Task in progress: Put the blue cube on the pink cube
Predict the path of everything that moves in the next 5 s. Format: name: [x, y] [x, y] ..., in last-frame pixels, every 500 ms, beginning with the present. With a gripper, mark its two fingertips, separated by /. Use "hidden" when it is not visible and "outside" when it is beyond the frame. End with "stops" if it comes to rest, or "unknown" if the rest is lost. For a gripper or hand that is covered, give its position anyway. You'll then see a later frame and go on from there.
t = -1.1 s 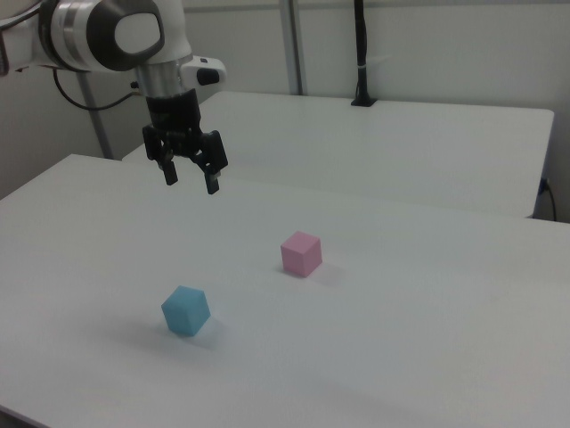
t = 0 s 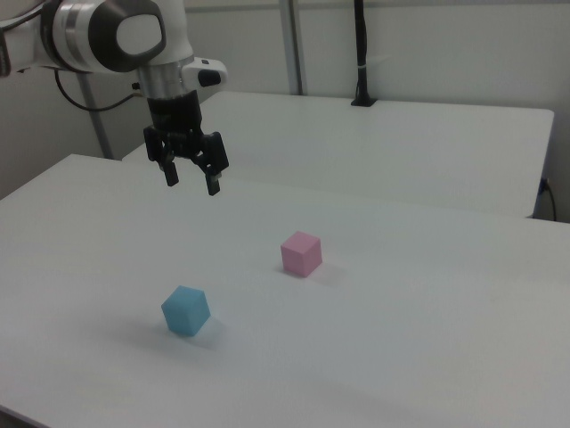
blue cube: [185, 311] [185, 311] [185, 311] [185, 311] [185, 308] [191, 300] [229, 270] [266, 241] [291, 224] [294, 228] [295, 230]
gripper: [215, 193]/[177, 186] [204, 209]/[166, 202] [201, 264]/[163, 258] [203, 304]/[165, 300] [203, 311]/[169, 308] [202, 300]/[179, 298] [235, 226]/[212, 221] [291, 227]/[268, 222] [305, 227]/[283, 223] [308, 237]/[286, 233] [312, 235]/[279, 229]

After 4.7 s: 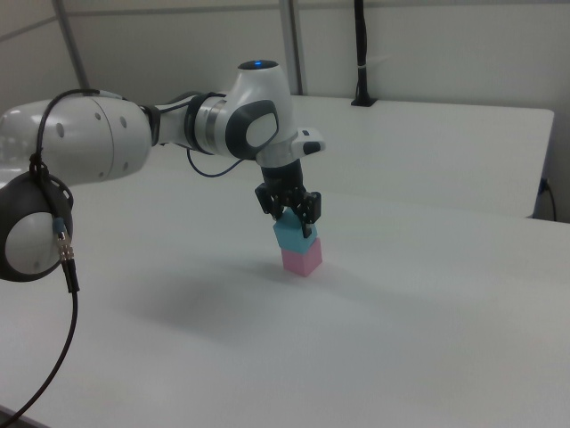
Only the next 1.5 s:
gripper: [308, 237]/[286, 232] [313, 223]/[278, 216] [251, 178]/[212, 169] unknown

